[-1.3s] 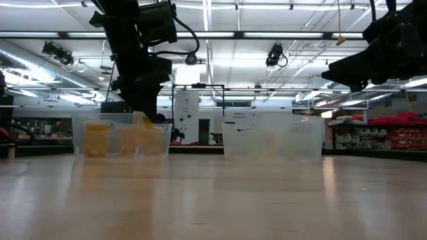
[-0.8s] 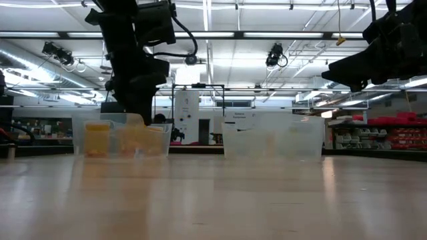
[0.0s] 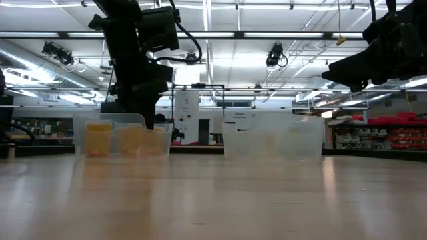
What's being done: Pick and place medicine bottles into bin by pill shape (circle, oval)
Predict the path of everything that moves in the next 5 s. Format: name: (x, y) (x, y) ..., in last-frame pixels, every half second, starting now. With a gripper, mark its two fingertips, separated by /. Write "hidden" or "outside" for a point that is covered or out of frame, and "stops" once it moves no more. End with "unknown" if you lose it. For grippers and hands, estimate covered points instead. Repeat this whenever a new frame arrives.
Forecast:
robot's left gripper: (141, 128)/(151, 131) (147, 109)/(153, 113) (150, 76)/(153, 75) (145, 75)/(142, 73) (133, 49)/(127, 42) (114, 42)/(109, 39) (96, 40)/(95, 39) (81, 10)/(75, 6) stops
robot's right gripper: (328, 68)/(321, 76) (328, 68)/(321, 76) (328, 68)/(321, 76) (328, 69)/(321, 77) (328, 74)/(321, 81) stops

